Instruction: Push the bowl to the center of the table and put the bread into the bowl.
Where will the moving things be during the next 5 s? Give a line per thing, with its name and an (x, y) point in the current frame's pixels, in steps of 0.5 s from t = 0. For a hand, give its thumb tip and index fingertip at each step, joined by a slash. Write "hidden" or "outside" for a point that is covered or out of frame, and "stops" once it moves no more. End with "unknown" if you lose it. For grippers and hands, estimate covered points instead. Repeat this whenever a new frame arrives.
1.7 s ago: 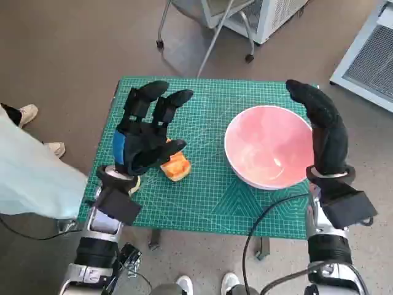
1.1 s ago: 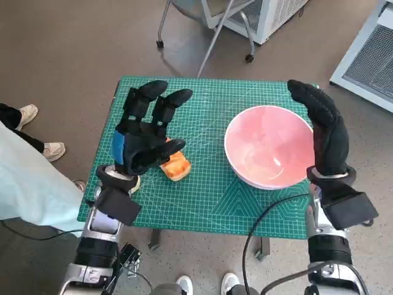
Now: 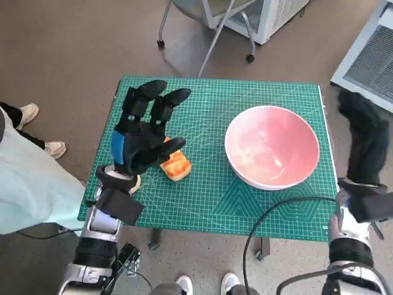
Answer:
pink bowl: (271, 147) (271, 147) (271, 147) (260, 143) (244, 138) (234, 136) (228, 135) (228, 135) (228, 135) (227, 134) (225, 133)
hand on the left: (185, 141)/(190, 91) (183, 140)/(187, 91) (180, 139)/(185, 90) (173, 140)/(176, 91) (168, 141)/(169, 93) (163, 143)/(165, 94) (160, 144)/(161, 95) (153, 153)/(164, 110) (151, 159)/(174, 123) (154, 167)/(183, 141) (156, 168)/(185, 144)
hand on the right: (385, 121)/(343, 92) (373, 118)/(338, 98) (360, 115)/(333, 104) (349, 107)/(321, 98) (336, 98)/(307, 90) (330, 90)/(301, 83) (328, 85)/(299, 78) (353, 71)/(320, 56) (358, 85)/(319, 62) (360, 96)/(315, 69) (361, 102)/(316, 74)

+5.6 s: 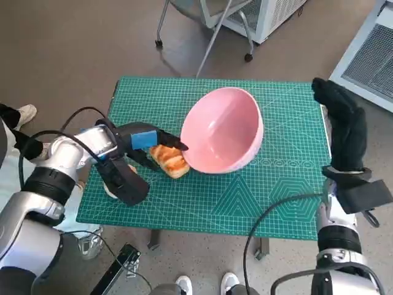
pink bowl: (222, 130) (229, 128) (251, 128) (260, 129) stops
oblong striped bread: (169, 157) (170, 158) (170, 159) (170, 159) (171, 159) (172, 155) (174, 151) (174, 148) (178, 126) (221, 103) (254, 113)
hand on the left: (158, 168)/(187, 148) (160, 167)/(190, 147) (160, 166)/(191, 146) (158, 167)/(188, 147) (157, 170)/(186, 150) (164, 167)/(192, 146) (171, 163)/(196, 145) (169, 161)/(193, 144) (170, 139)/(196, 119) (211, 121)/(242, 94) (244, 130)/(277, 108)
hand on the right: (362, 109)/(317, 79) (362, 110)/(317, 80) (359, 109)/(315, 81) (358, 109)/(312, 82) (357, 109)/(311, 82) (356, 110)/(311, 83) (356, 113)/(310, 85) (356, 115)/(310, 86) (355, 116)/(310, 87) (352, 114)/(308, 86) (355, 113)/(308, 84)

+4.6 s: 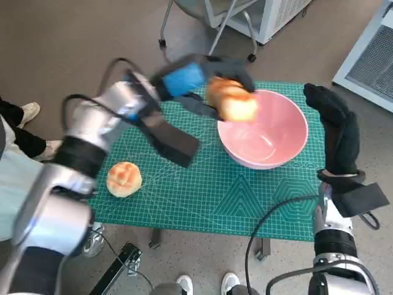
oblong striped bread: (232, 100) (260, 116) (260, 124) (270, 129) (263, 129) (265, 144) (266, 143) (264, 138) stops
hand on the left: (221, 118)/(253, 90) (250, 133)/(283, 113) (249, 139)/(278, 112) (246, 133)/(279, 98) (217, 122)/(257, 78) (144, 135)/(180, 90) (115, 161)/(145, 117) (110, 175)/(140, 134) (106, 187)/(135, 151) (107, 191)/(136, 162) (115, 189)/(142, 164)
hand on the right: (352, 113)/(307, 85) (356, 113)/(308, 84) (362, 121)/(316, 89) (364, 123)/(317, 89) (358, 123)/(312, 91) (350, 121)/(304, 92) (345, 114)/(299, 87) (344, 111)/(297, 85) (343, 110)/(295, 85) (345, 111)/(296, 85) (348, 111)/(299, 85)

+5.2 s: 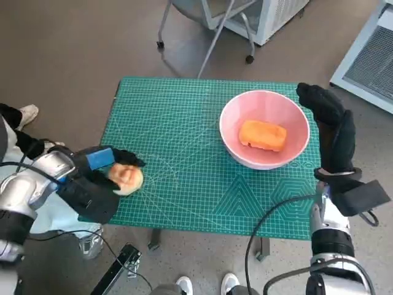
round bread bun: (125, 178) (136, 157) (147, 137) (193, 106) (246, 108) (262, 117) (255, 133) (249, 142) (249, 143) (249, 145) (252, 145)
hand on the left: (119, 187)/(145, 164) (129, 168)/(154, 146) (138, 148)/(163, 128) (182, 119)/(206, 98) (235, 121)/(263, 104) (252, 129)/(281, 115) (254, 129)/(285, 105) (252, 121)/(284, 86) (251, 110)/(282, 65) (243, 102)/(269, 47) (211, 105)/(224, 46)
hand on the right: (349, 111)/(301, 85) (350, 111)/(301, 85) (350, 111)/(301, 84) (351, 111)/(302, 85) (356, 119)/(307, 90) (365, 125)/(316, 93) (369, 128)/(320, 94) (370, 125)/(321, 91) (369, 121)/(320, 87) (369, 114)/(318, 79) (374, 99)/(314, 57)

